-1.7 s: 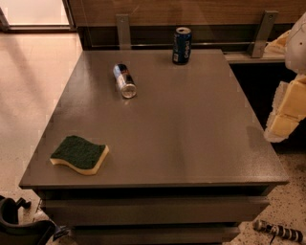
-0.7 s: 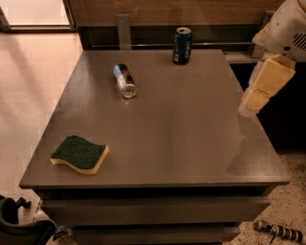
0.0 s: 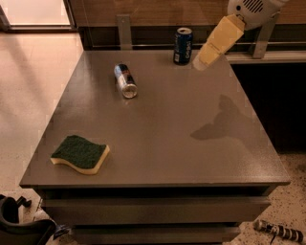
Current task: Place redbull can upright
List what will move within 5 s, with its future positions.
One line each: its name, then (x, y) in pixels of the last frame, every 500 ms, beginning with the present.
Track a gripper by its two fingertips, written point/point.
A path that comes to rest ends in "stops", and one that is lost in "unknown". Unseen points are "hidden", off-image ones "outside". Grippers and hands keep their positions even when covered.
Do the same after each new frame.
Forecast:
robot gripper: (197, 67)/(230, 23) (165, 53)/(213, 27) (144, 49)/(201, 31) (130, 50)/(190, 35) (116, 51)/(180, 40) (107, 56)/(170, 46) (98, 60)/(160, 52) (91, 65)/(152, 56) (90, 72)/(149, 63) (96, 76)/(154, 68) (99, 81)/(152, 74)

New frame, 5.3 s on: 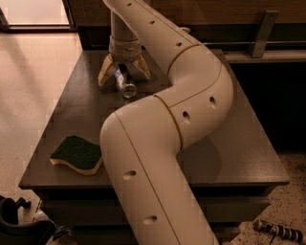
blue and silver Red Bull can: (125, 81) (127, 80) (123, 80) (120, 80) (119, 79) (129, 69) (142, 58) (146, 47) (143, 39) (140, 42) (131, 47)
robot gripper: (100, 85)/(149, 78) (114, 85)/(143, 79) (114, 86)/(132, 80) (110, 85)/(129, 79) (109, 84)/(128, 78) (119, 73)/(139, 67) (131, 62)/(151, 55) (134, 50)/(150, 42) (131, 43)/(143, 35) (126, 45)/(136, 37) (119, 49)/(125, 41)

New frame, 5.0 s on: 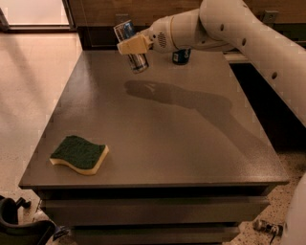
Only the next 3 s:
blue and silver Red Bull can: (131, 47) (125, 55) (123, 61) (125, 65) (126, 68) (128, 70) (130, 72)
robot gripper: (119, 49)/(125, 41) (113, 59)/(120, 48) (112, 66)/(119, 53) (114, 69)/(121, 57) (116, 71)/(122, 60) (118, 73)/(124, 62) (120, 74)/(125, 65)

